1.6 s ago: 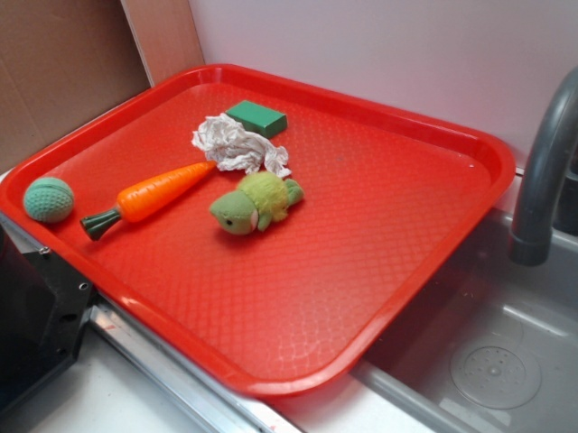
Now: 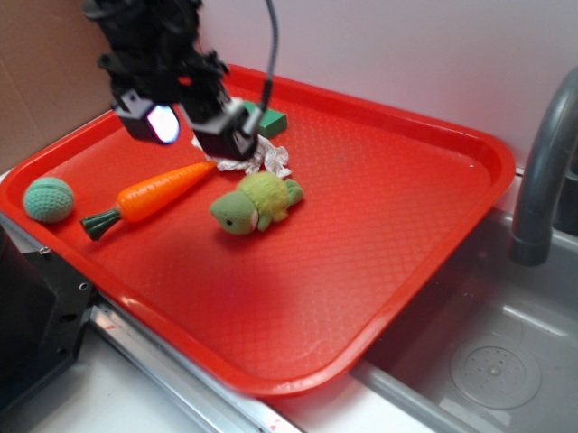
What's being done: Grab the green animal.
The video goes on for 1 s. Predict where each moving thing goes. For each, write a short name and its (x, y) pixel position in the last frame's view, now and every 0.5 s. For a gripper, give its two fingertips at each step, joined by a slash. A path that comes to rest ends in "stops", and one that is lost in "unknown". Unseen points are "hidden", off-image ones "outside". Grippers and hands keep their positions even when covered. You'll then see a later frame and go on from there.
robot's right gripper: (174, 132)/(236, 139) (217, 198)/(275, 217) (231, 213)/(279, 231)

